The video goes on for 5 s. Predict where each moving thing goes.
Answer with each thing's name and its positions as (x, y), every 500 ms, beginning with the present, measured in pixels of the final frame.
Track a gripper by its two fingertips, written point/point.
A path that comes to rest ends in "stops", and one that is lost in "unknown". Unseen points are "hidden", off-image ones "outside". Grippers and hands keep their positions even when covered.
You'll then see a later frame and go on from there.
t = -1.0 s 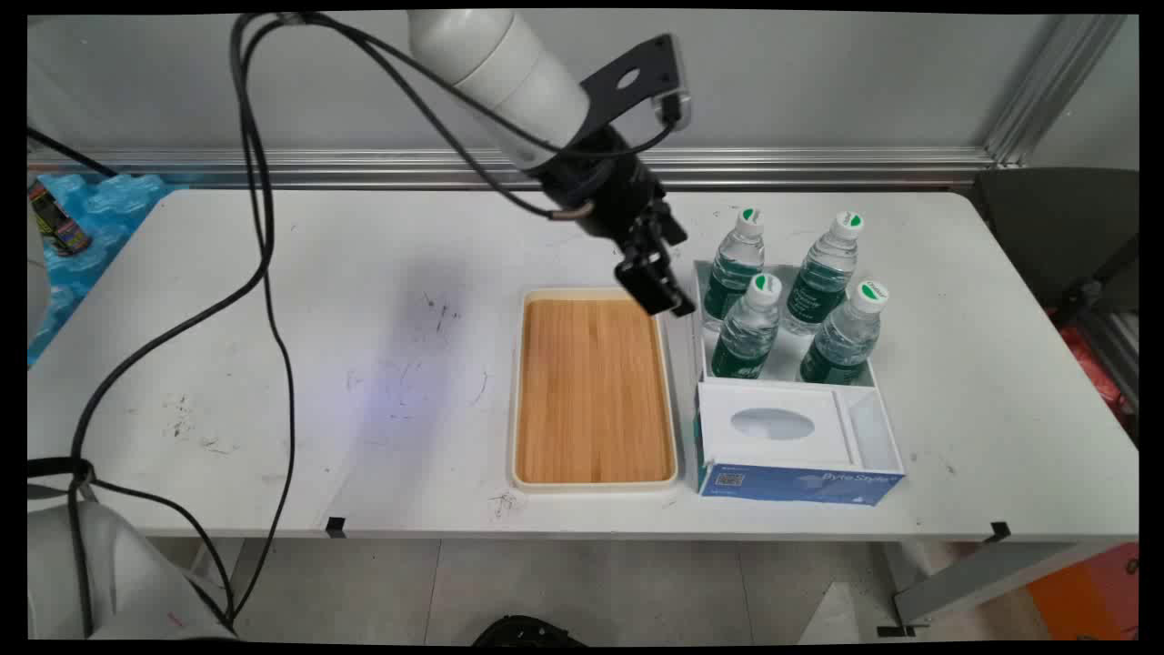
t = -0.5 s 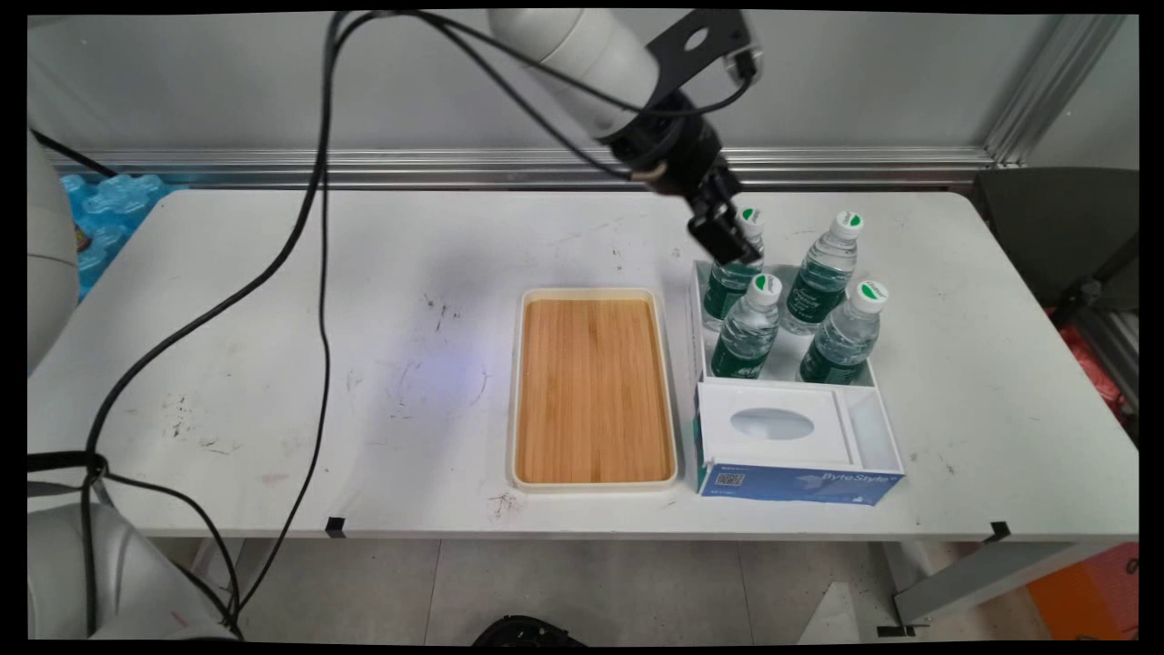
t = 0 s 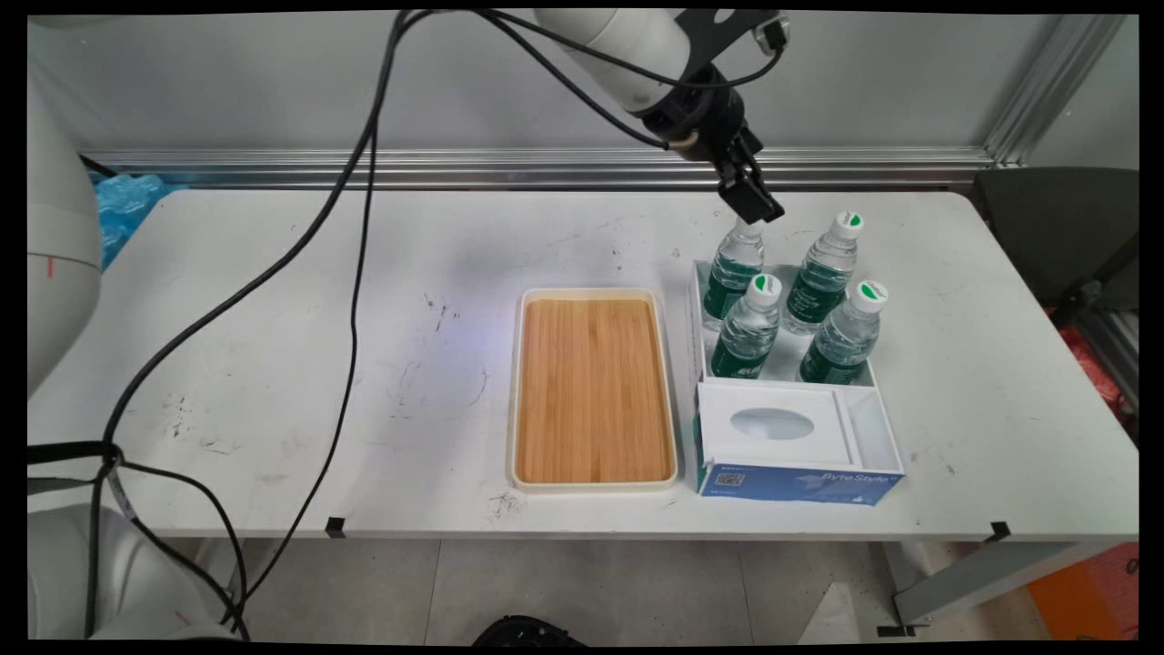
water bottle with green label: (733, 271) (733, 271) (733, 271) (733, 271) (731, 268) (727, 243) (721, 214) (693, 221) (640, 271) (615, 316) (618, 342)
black robot gripper: (775, 217)/(764, 173) (773, 229)/(762, 185) (766, 251)/(757, 207) (757, 268)/(750, 226) (752, 268)/(746, 237) (746, 241)/(740, 211) (740, 209)/(734, 179) (710, 217)/(706, 186) (654, 270)/(651, 236) (627, 318)/(626, 283) (631, 347)/(631, 313)

